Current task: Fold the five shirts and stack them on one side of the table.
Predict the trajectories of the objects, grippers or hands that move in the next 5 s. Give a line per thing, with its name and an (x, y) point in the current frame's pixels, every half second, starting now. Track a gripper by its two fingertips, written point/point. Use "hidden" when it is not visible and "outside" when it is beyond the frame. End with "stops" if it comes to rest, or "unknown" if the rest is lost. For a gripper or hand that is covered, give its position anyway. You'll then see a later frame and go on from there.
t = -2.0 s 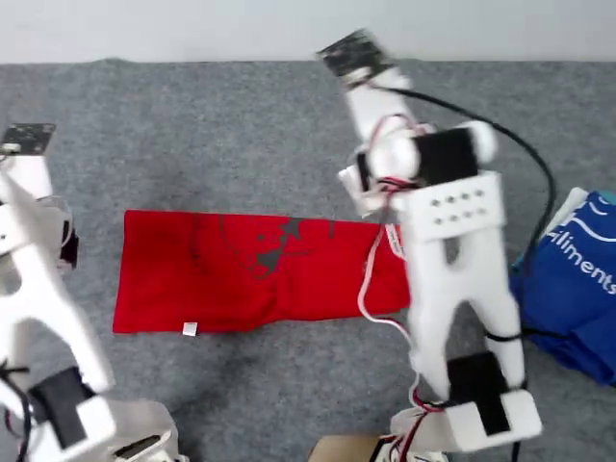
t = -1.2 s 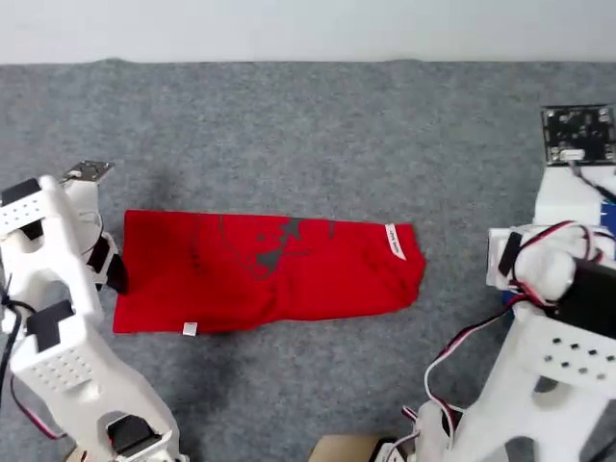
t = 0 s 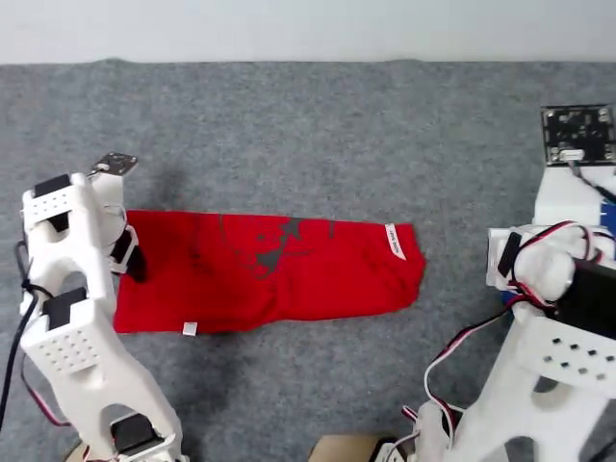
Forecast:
red shirt: (262, 269) (258, 270) (198, 272) (203, 272) (226, 271) (249, 269) (269, 267) stops
left gripper: (141, 280)/(119, 281) (131, 279)/(125, 279) (64, 279)/(58, 279) (88, 263)/(82, 264) (162, 252)/(157, 251) (235, 245)/(230, 243) (297, 241)/(293, 238) (326, 251)/(316, 246) (278, 239)/(261, 232) (159, 229)/(146, 227) (41, 219)/(31, 221)
right gripper: (524, 257)/(533, 258) (524, 257)/(533, 258) (524, 257)/(533, 258) (524, 257)/(533, 258) (516, 274)/(526, 275) (508, 294)/(517, 295) (502, 310)/(512, 311) (502, 310)/(512, 311) (473, 297)/(482, 298) (399, 265)/(408, 265) (325, 234)/(334, 233)

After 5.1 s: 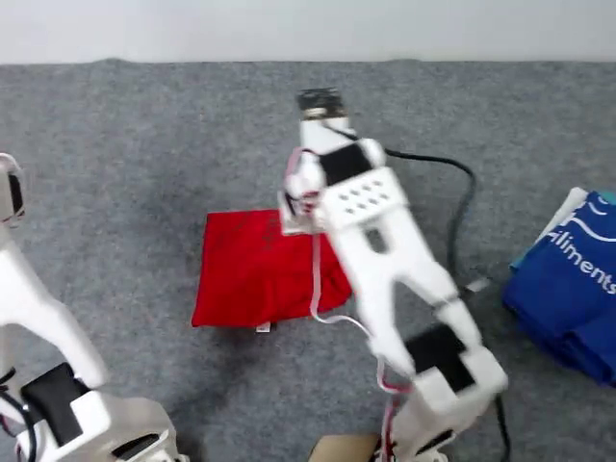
red shirt: (273, 267) (273, 267) (274, 269) (274, 273) (274, 273) (274, 273) (274, 273) (273, 272) (285, 255) (305, 224) (322, 194)
right gripper: (310, 227)/(320, 226) (276, 256)/(285, 255) (289, 285)/(297, 282) (312, 308)/(321, 305) (323, 302)/(333, 300) (325, 281)/(353, 277) (322, 268)/(356, 265) (319, 263)/(339, 262) (332, 245)/(342, 244) (350, 213)/(359, 209) (360, 182)/(370, 173)

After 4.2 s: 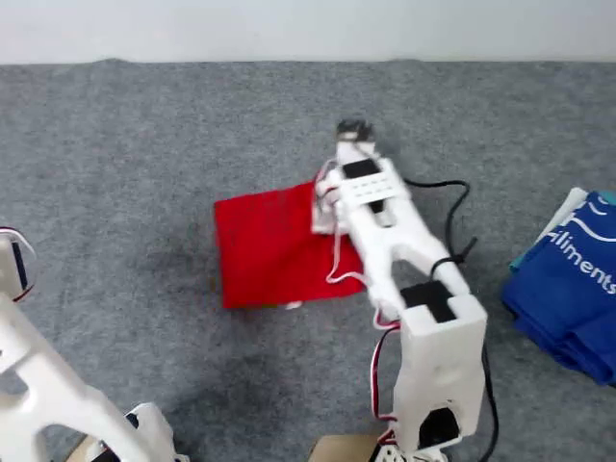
red shirt: (293, 244) (313, 210) (323, 190) (324, 186) (324, 186) (324, 186) (324, 186) (321, 181) (317, 176) (361, 169) (390, 131)
right gripper: (342, 233)/(351, 232) (356, 199)/(364, 194) (356, 174)/(371, 162) (340, 165)/(367, 157) (331, 171)/(361, 181) (324, 184)/(362, 200) (316, 193)/(353, 208) (322, 192)/(349, 204) (331, 193)/(342, 198) (372, 170)/(379, 173) (407, 133)/(414, 137)

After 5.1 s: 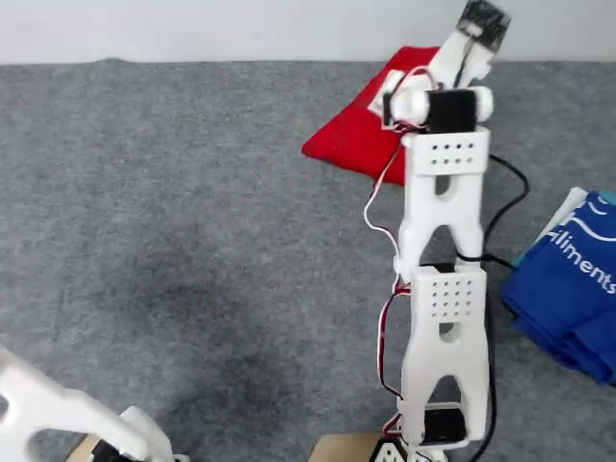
red shirt: (395, 122) (442, 138) (512, 181) (554, 229) (576, 270) (587, 286) (599, 290) (600, 289) (597, 286) (588, 284) (587, 287)
right gripper: (413, 125)/(421, 129) (460, 134)/(468, 138) (529, 176)/(536, 182) (575, 214)/(581, 220) (597, 255)/(602, 261) outside outside outside (595, 266)/(611, 283) (572, 259)/(592, 277) (602, 259)/(614, 275)

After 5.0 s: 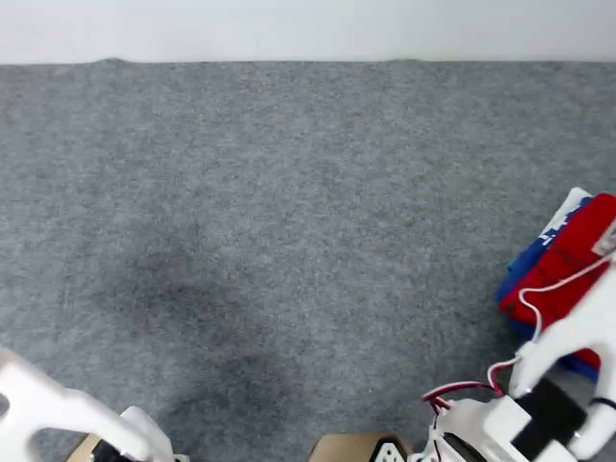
left gripper: outside outside outside outside outside outside (65, 308)/(56, 310) (117, 300)/(107, 300) (187, 293)/(178, 292) (193, 310)/(185, 309) (181, 317)/(172, 316)
right gripper: (602, 259)/(614, 275) (602, 275)/(613, 287) outside outside outside (568, 294)/(575, 301) (522, 295)/(530, 301) (462, 301)/(471, 304) (421, 309)/(430, 309) (407, 319)/(417, 319) (407, 334)/(417, 334)

